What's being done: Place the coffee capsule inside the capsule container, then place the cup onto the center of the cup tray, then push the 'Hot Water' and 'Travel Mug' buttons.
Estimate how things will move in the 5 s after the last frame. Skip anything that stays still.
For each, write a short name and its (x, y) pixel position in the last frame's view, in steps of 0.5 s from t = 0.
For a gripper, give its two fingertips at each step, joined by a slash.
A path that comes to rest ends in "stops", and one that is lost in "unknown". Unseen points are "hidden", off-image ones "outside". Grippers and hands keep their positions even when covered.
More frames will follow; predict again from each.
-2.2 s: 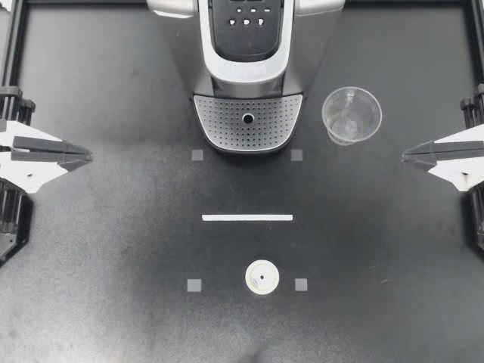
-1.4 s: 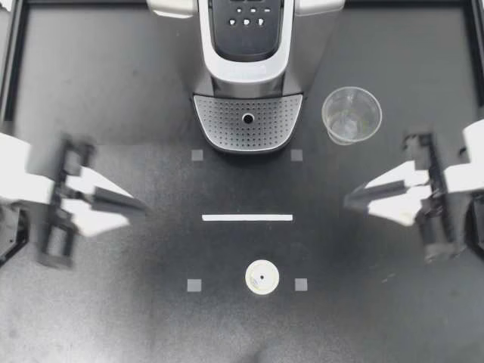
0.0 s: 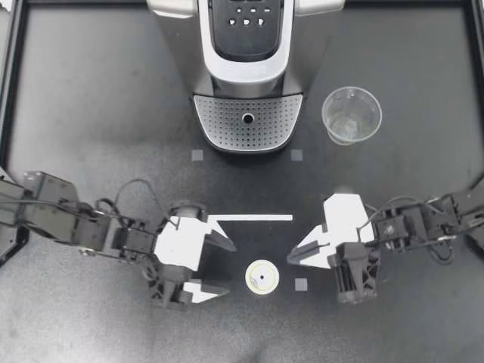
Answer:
white coffee capsule: (262, 277) (262, 277) (262, 277) (261, 277) (257, 275) (252, 272) stops
coffee machine lid: (246, 39) (246, 39) (246, 39) (246, 39) (246, 39) (246, 39) (246, 39) (246, 39) (246, 38) (246, 30) (246, 23)
robot's left gripper: (236, 246)/(226, 299) (253, 250)/(243, 303) (264, 253)/(254, 306) (272, 254)/(262, 307) (271, 263)/(265, 299) (265, 261)/(259, 297) (260, 256)/(253, 294) stops
robot's right gripper: (292, 260)/(291, 255) (284, 271)/(284, 267) (282, 272)/(282, 268) (278, 273)/(277, 269) (278, 273)/(277, 269) (280, 239)/(279, 235) (280, 129)/(281, 126) (261, 88)/(263, 84) (261, 73)/(262, 69) (264, 38)/(265, 34) outside

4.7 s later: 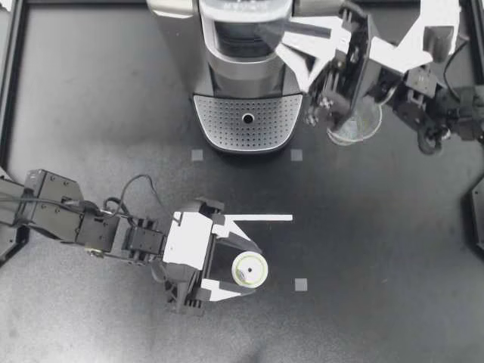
white coffee capsule: (250, 270) (250, 270) (252, 266) (256, 237) (255, 163) (250, 101) (240, 82) (239, 72) (243, 69) (247, 67) (247, 67)
coffee machine lid: (246, 26) (246, 20) (246, 13) stops
robot's left gripper: (260, 256)/(253, 294) (260, 255)/(253, 293) (261, 251)/(254, 291) (265, 232)/(257, 277) (252, 136)/(250, 185) (245, 81)/(250, 128) (237, 62)/(244, 108) (239, 55)/(246, 99) (238, 38)/(251, 102) (242, 74)/(252, 139) (238, 162)/(240, 224)
robot's right gripper: (264, 24)/(265, 21) outside outside outside outside outside outside outside outside outside outside

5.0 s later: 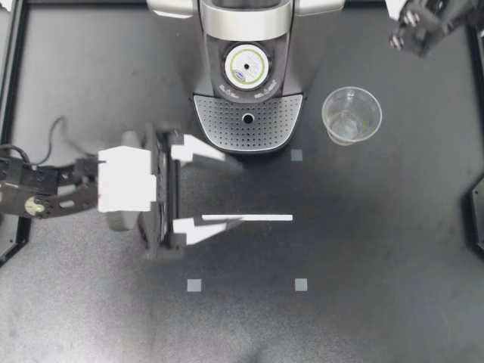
coffee machine lid: (247, 12) (247, 12) (247, 12) (246, 20) (246, 29) (246, 39) stops
robot's left gripper: (238, 162)/(240, 224) (228, 223)/(219, 277) (225, 224)/(217, 278) (225, 223)/(216, 277) (226, 222)/(217, 276) (226, 222)/(217, 276) (221, 216)/(213, 270) (221, 212)/(214, 267) (221, 212)/(213, 266) stops
robot's right gripper: outside outside outside outside outside (276, 24)/(277, 21) (355, 61)/(356, 59) (398, 90)/(400, 90) (389, 114)/(407, 110) (379, 115)/(401, 111) (369, 115)/(391, 111)

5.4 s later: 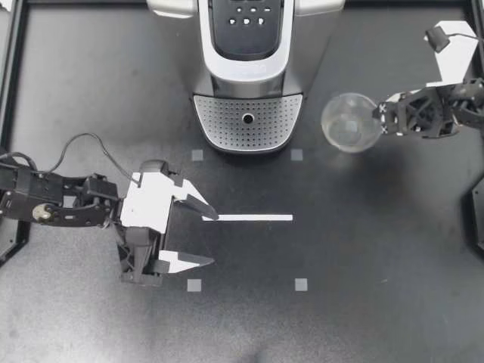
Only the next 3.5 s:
clear plastic cup: (351, 123) (325, 118) (281, 111) (255, 106) stops
robot's left gripper: (217, 212)/(210, 266) (214, 213)/(206, 266) (209, 212)/(201, 265) (205, 213)/(197, 265) (204, 213)/(196, 265) (204, 213)/(196, 265) (206, 208)/(200, 261) (214, 195)/(211, 249)
robot's right gripper: (379, 112)/(382, 111) (354, 112)/(355, 112) (303, 98)/(304, 99) (283, 94)/(284, 94) (279, 91)/(283, 92) (271, 89)/(288, 91) (302, 97)/(317, 96) (310, 151)/(315, 129)

